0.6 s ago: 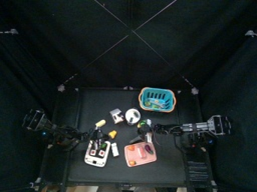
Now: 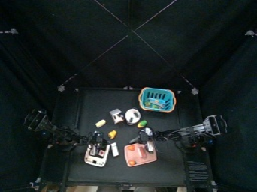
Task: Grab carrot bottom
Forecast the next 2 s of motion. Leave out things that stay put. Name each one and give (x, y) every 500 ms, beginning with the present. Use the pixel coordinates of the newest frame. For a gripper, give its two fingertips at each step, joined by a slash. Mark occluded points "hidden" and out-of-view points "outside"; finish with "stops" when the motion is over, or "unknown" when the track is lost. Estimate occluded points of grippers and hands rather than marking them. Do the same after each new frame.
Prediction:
robot's left gripper: (109, 145)/(109, 150) (111, 154)/(110, 159) stops
robot's right gripper: (137, 147)/(136, 143) (133, 155)/(132, 146) stops

